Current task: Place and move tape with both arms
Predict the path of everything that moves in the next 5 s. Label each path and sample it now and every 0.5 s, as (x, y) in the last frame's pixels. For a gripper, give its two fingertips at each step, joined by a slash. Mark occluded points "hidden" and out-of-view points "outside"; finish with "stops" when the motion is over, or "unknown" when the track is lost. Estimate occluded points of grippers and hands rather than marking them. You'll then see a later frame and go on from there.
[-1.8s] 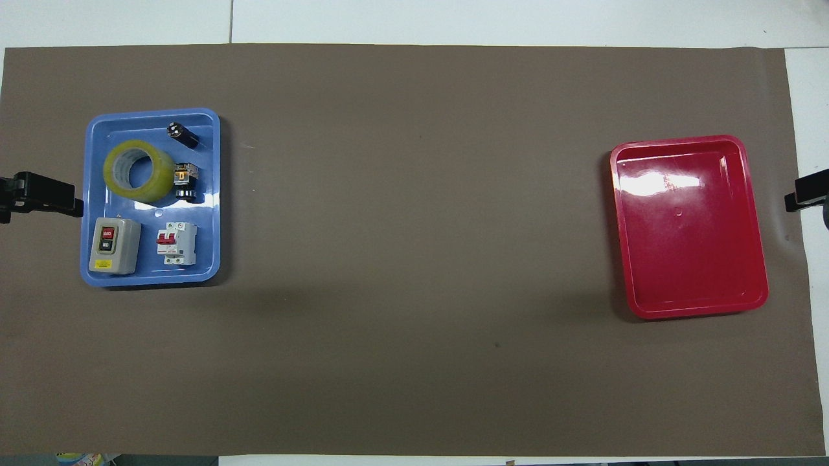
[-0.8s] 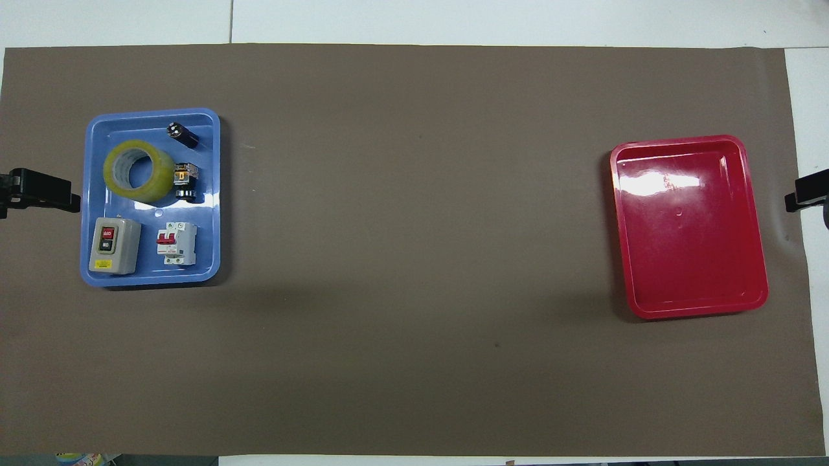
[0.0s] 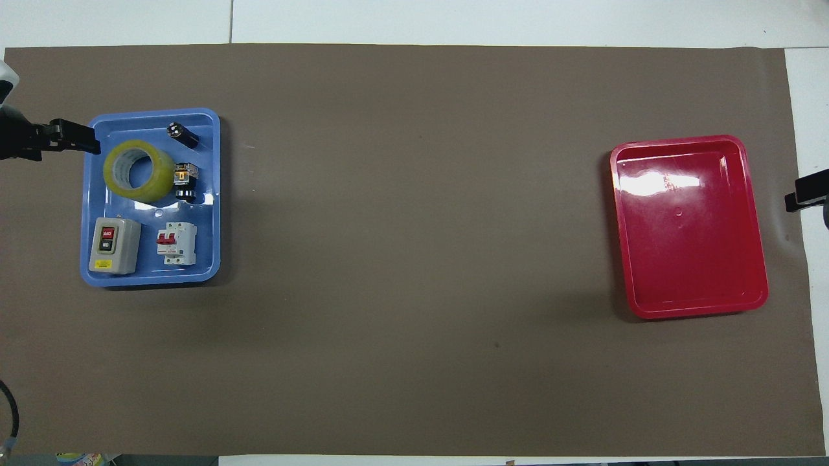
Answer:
yellow tape roll: (139, 171) (139, 171) (139, 171) (134, 172) (109, 176) (220, 177) (339, 202) (419, 221) (443, 226) stops
robot's left gripper: (88, 144)/(32, 150) (116, 145)/(68, 150) (137, 168)/(92, 173) (122, 175)/(108, 177) (85, 177)/(73, 178) (199, 178)/(187, 180) (337, 209)/(326, 211) (402, 218)/(392, 220) (426, 227)/(410, 230) (389, 211)/(339, 223) (237, 185)/(180, 195)
robot's right gripper: outside/(793, 202) outside/(793, 202) outside/(793, 202) outside/(793, 202) outside/(793, 202) outside/(793, 202) outside/(793, 202) outside/(793, 202) outside/(793, 202) outside/(768, 208) (687, 174)/(621, 180)

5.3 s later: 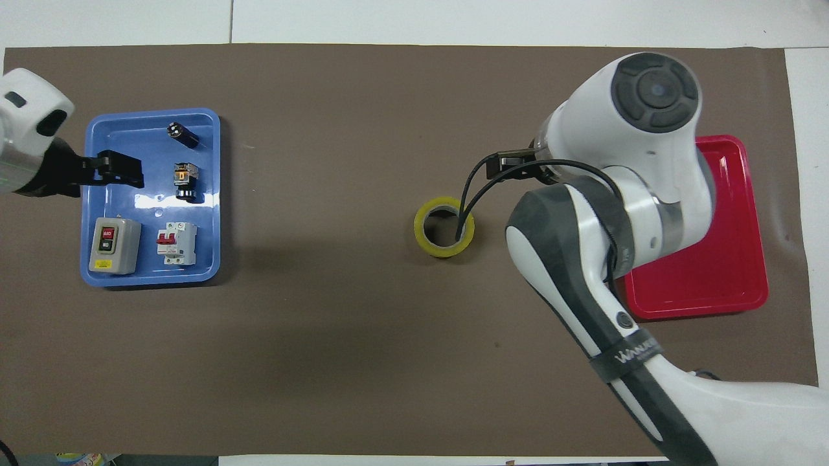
yellow tape roll: (444, 227) (444, 227) (444, 227) (451, 221) (519, 205) (658, 190) (692, 206) (685, 214) stops
robot's left gripper: (136, 178)/(75, 187) (67, 184)/outside (68, 213)/outside (66, 205)/outside stops
robot's right gripper: (558, 173)/(503, 175) (491, 199)/(444, 201) (490, 217)/(449, 219) (476, 226)/(459, 227) (522, 195)/(511, 196) (696, 181)/(685, 184) (720, 197)/(709, 200) (709, 206)/(700, 209) (713, 207)/(696, 212) (747, 181)/(700, 197) (814, 171)/(754, 186)

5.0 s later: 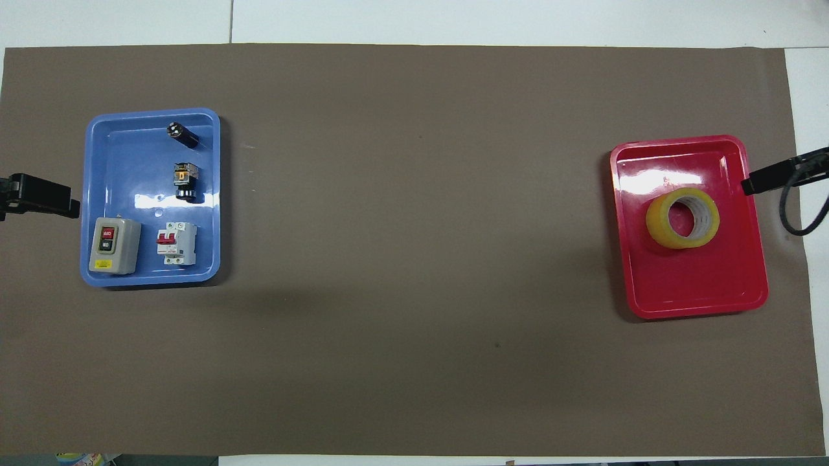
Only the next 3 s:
robot's right gripper: (809, 171)/(750, 186) outside/(802, 214) outside/(817, 217) outside/(817, 216) outside/(818, 216) outside/(802, 211) outside/(805, 207)

